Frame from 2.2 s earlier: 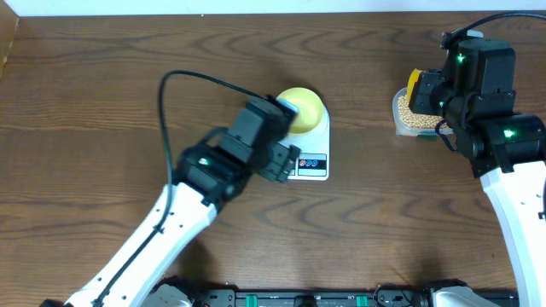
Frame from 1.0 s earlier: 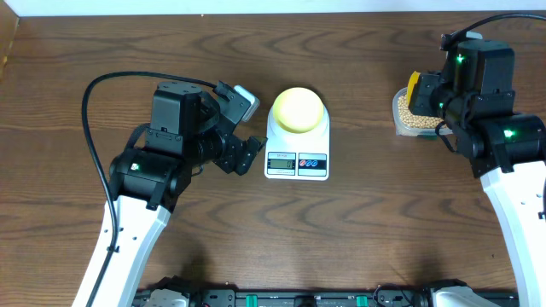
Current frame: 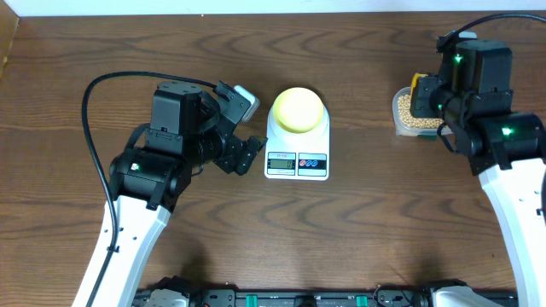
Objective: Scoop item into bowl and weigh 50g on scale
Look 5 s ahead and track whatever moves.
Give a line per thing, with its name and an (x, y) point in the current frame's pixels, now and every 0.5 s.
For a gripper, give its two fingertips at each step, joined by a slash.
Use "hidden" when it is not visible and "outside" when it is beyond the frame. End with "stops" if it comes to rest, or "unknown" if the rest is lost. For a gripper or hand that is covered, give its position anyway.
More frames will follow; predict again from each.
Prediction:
yellow measuring scoop: (423, 90) (431, 95) (440, 100) (448, 106) (449, 106) (450, 107) (446, 108) (443, 109) (438, 109) stops
robot's right gripper: (426, 82)/(426, 82) (426, 84)/(426, 84) (452, 86)/(452, 86) (450, 91)/(450, 91) (449, 91)/(449, 91) (453, 91)/(453, 91) (449, 96)/(449, 96) (443, 97)/(443, 97) (437, 97)/(437, 97) (431, 97)/(431, 97) (437, 97)/(437, 97)

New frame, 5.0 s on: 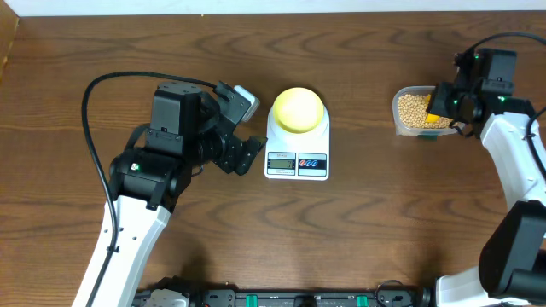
yellow measuring scoop: (435, 108) (435, 108) (433, 108) (434, 108) (438, 108) (443, 106) (447, 104) (452, 101) (455, 96) (457, 91) (460, 85)
robot's right gripper: (437, 97)/(437, 97) (438, 100)/(438, 100) (438, 100)/(438, 100) (445, 101)/(445, 101) (455, 101)/(455, 101) (463, 100)/(463, 100) (472, 99)/(472, 99) (479, 98)/(479, 98) (485, 98)/(485, 98) (489, 89)/(489, 89) (491, 85)/(491, 85)

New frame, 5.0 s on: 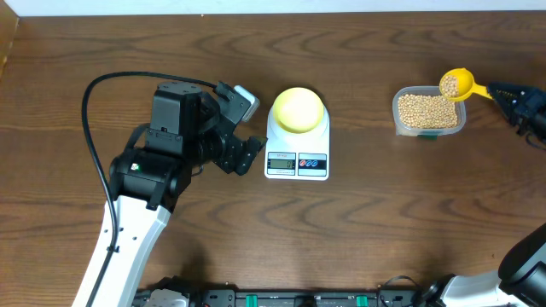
yellow measuring scoop: (460, 85) (428, 83) (397, 81) (359, 84) (323, 87) (314, 89) (310, 89) (309, 89) (308, 90) (303, 91) (302, 91)
robot's right gripper: (491, 85)/(491, 85) (469, 79)/(469, 79) (427, 75)/(427, 75) (374, 74)/(374, 74) (341, 78)/(341, 78) (325, 81)/(325, 81) (322, 82)/(322, 82) (319, 85)/(319, 85) (319, 86)/(319, 86) (311, 90)/(311, 90) (309, 91)/(309, 91)

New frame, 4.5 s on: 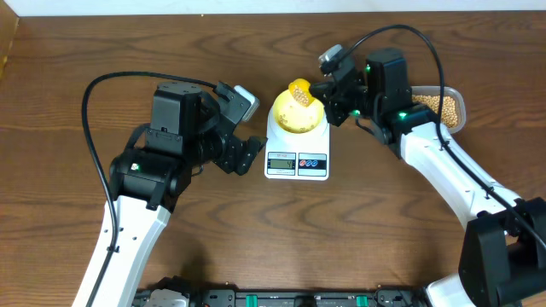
yellow measuring scoop: (303, 91) (302, 91) (301, 90) (312, 74) (358, 65) hidden hidden hidden hidden hidden hidden
robot's right gripper: (311, 90)/(311, 90) (309, 91)/(309, 91) (309, 91)/(309, 91) (311, 79)/(311, 79) (360, 68)/(360, 68) (423, 78)/(423, 78) (457, 96)/(457, 96) (454, 101)/(454, 101) (442, 99)/(442, 99) (434, 103)/(434, 103) (426, 105)/(426, 105)

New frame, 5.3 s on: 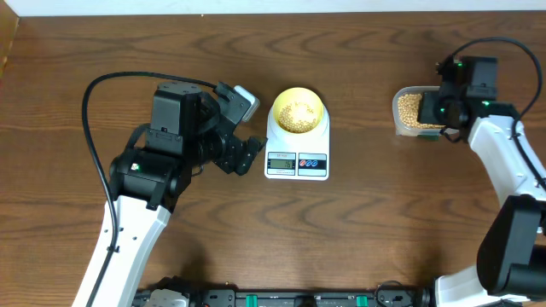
yellow measuring scoop: hidden (426, 111) (429, 113) (433, 115) (436, 114) (433, 114) (431, 114) (430, 113) (428, 110) (430, 107) (436, 102)
robot's right gripper: (426, 105)/(426, 105) (426, 106)/(426, 106) (435, 109)/(435, 109) (442, 120)/(442, 120) (448, 118)/(448, 118) (445, 118)/(445, 118) (442, 120)/(442, 120) (442, 120)/(442, 120) (431, 120)/(431, 120) (437, 120)/(437, 120) (448, 114)/(448, 114)

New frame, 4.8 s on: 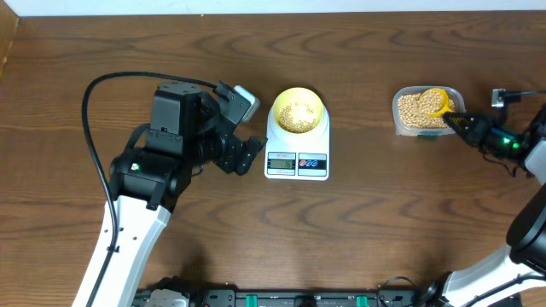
yellow measuring scoop: (435, 103) (437, 100) (436, 98) (434, 97) (428, 94) (415, 88) (400, 82) (382, 77) (365, 76) (347, 78) (329, 83)
robot's right gripper: (446, 115)/(446, 115) (449, 114)/(449, 114) (449, 113)/(449, 113) (448, 112)/(448, 112) (442, 110)/(442, 110) (429, 102)/(429, 102) (413, 95)/(413, 95) (397, 91)/(397, 91) (379, 87)/(379, 87) (362, 90)/(362, 90) (344, 94)/(344, 94)

